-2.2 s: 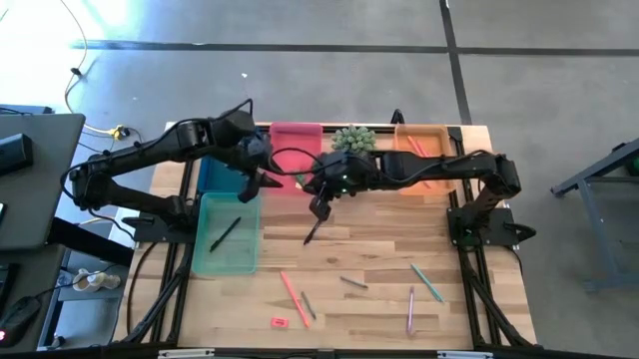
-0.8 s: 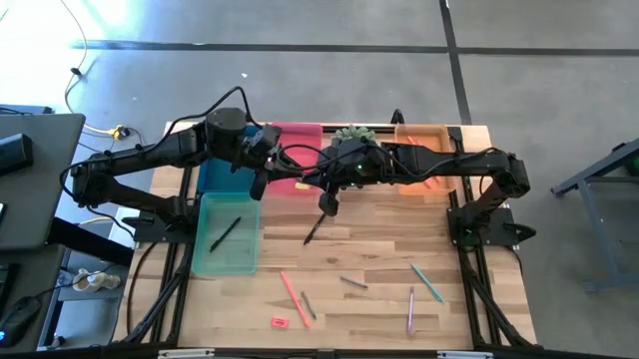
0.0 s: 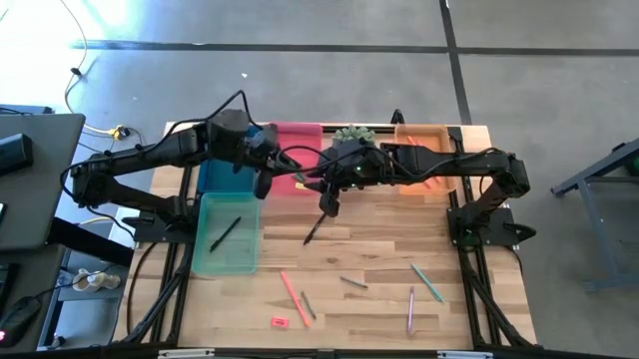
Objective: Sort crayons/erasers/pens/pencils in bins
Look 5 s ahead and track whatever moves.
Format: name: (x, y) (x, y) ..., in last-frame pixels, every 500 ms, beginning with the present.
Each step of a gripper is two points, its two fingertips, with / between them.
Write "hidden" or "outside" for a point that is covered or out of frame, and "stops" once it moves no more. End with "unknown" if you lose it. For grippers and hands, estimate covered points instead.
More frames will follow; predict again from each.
blue-gray crayon: (299, 176) hidden hidden hidden hidden hidden hidden (246, 178) stops
robot's left gripper: (301, 166)/(301, 168) (266, 144)/(267, 146) (240, 142)/(241, 142) (234, 158)/(235, 159) (232, 168)/(234, 169) (234, 170)/(235, 171) (233, 169)/(237, 171) (235, 164)/(243, 169) (240, 151)/(247, 157) (240, 151)/(247, 157) (246, 156)/(254, 162)
robot's right gripper: (305, 185)/(307, 177) (311, 190)/(315, 179) (313, 190)/(318, 181) (312, 191)/(318, 182) (321, 195)/(327, 186) (331, 218)/(337, 209) (341, 231)/(346, 221) (361, 229)/(366, 218) (382, 224)/(387, 213) (395, 230)/(403, 222) (408, 254)/(417, 247)

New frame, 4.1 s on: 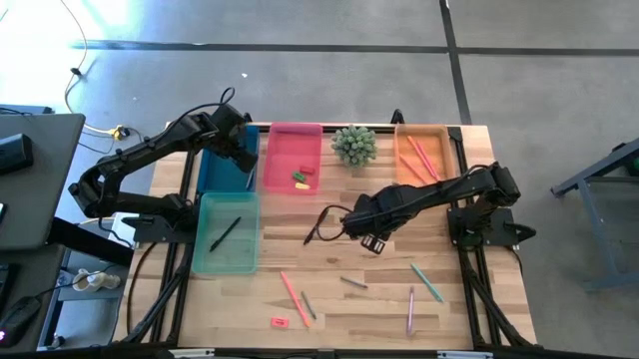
robot's left gripper: (240, 151)/(247, 157) (240, 151)/(247, 157) (249, 158)/(256, 163) (259, 162)/(266, 167) (263, 176)/(270, 180) (270, 192)/(276, 197) (270, 200)/(275, 205) stops
robot's right gripper: (382, 225)/(388, 215) (396, 234)/(404, 226) (410, 261)/(419, 254) (422, 283)/(431, 276) (428, 290)/(437, 284) (432, 293)/(441, 286) (436, 296)/(444, 289) (433, 299)/(441, 292) (439, 295)/(441, 294) (438, 295)/(438, 295) (428, 294)/(428, 294)

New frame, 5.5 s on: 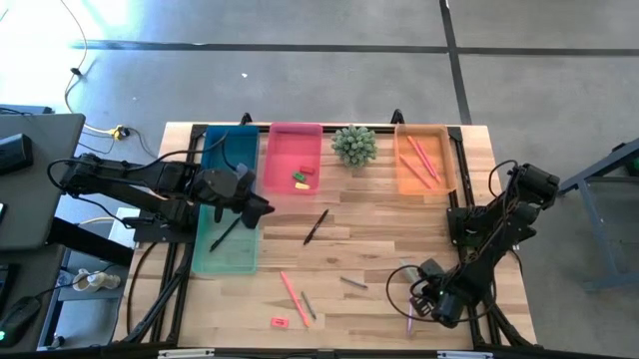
light teal pen: (414, 279) (404, 282) (392, 284) (375, 290) (372, 287) (377, 287) (376, 285) hidden hidden hidden hidden
robot's left gripper: (269, 204)/(274, 210) (273, 217)/(277, 224) (290, 222)/(292, 231) (297, 231)/(297, 241) (296, 232)/(296, 242) (275, 212)/(278, 221) (262, 188)/(265, 198) stops
robot's right gripper: (425, 295)/(425, 295) (415, 298)/(415, 297) (402, 299)/(402, 299) (385, 296)/(385, 296) (374, 293)/(374, 293) (381, 279)/(381, 278) (378, 287)/(378, 287) (379, 292)/(380, 291) (377, 301)/(387, 296) stops

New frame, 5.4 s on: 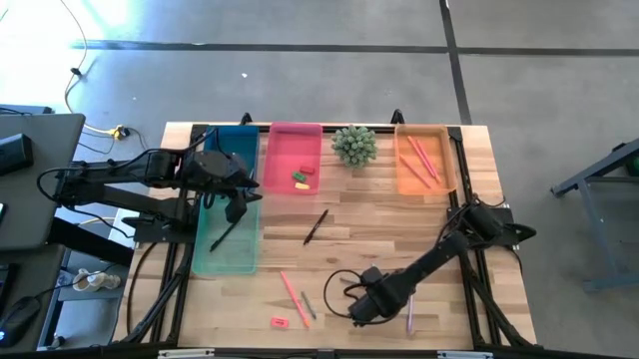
light teal pen: hidden hidden hidden hidden (338, 278) (325, 267) (305, 256) (287, 250) (275, 241) (272, 238) (269, 239)
robot's left gripper: (259, 187)/(262, 197) (259, 188)/(261, 198) (257, 193)/(259, 203) (254, 204)/(254, 214) (250, 212)/(249, 222) (249, 216)/(248, 228) (260, 227)/(256, 238) (266, 231)/(261, 243) (271, 227)/(267, 239) (271, 230)/(270, 233) (270, 231)/(270, 232)
robot's right gripper: (381, 307)/(388, 303) (383, 307)/(388, 305) (384, 308)/(386, 307) (377, 309)/(379, 308) (351, 302)/(353, 301) (330, 284)/(332, 283) (310, 269)/(312, 267) (288, 260)/(289, 258) (278, 251)/(280, 249) stops

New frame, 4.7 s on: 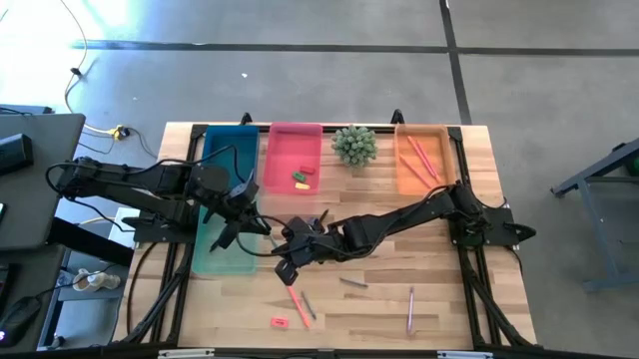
light teal pen: (272, 238) (268, 239) hidden hidden hidden hidden (241, 236) stops
robot's left gripper: (270, 231)/(270, 232) (266, 230)/(266, 231) (244, 228)/(245, 229) (224, 220)/(224, 221) (229, 222)/(229, 223) (228, 224)/(231, 229) (235, 222)/(239, 228) (239, 217)/(243, 223) stops
robot's right gripper: (278, 250)/(279, 248) (283, 255)/(288, 247) (305, 259)/(310, 249) (322, 262)/(327, 252) (336, 275)/(340, 265) (345, 278)/(349, 268) (359, 280)/(362, 270) (354, 289)/(357, 278) (357, 289)/(359, 282) (359, 283)/(359, 283) (355, 286)/(355, 286)

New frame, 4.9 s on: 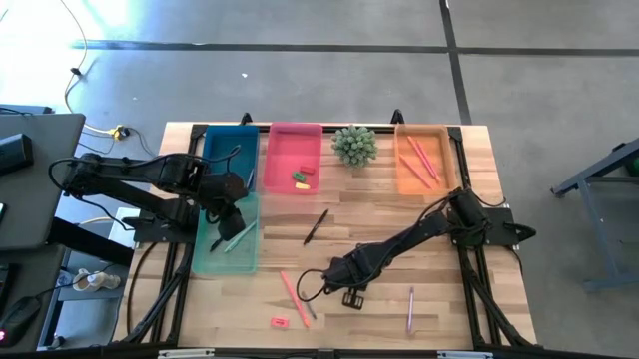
gray crayon: hidden hidden hidden hidden (295, 270) (285, 257) (283, 257) (282, 256) (278, 247) (263, 215) hidden
robot's left gripper: (240, 216)/(243, 223) (237, 214)/(240, 221) (235, 211)/(237, 221) (253, 232)/(252, 243) (271, 249)/(268, 260) (279, 252)/(276, 263) (281, 252)/(279, 261) (281, 253)/(281, 254) (278, 247)/(278, 248) (264, 205)/(264, 206) (248, 171)/(248, 172)
robot's right gripper: (357, 284)/(357, 284) (344, 291)/(344, 291) (324, 285)/(324, 285) (307, 278)/(307, 278) (295, 273)/(295, 272) (285, 260)/(285, 260) (283, 257)/(283, 257) (283, 257)/(283, 257) (284, 254)/(286, 247) (283, 237)/(288, 229) (286, 222)/(289, 213)

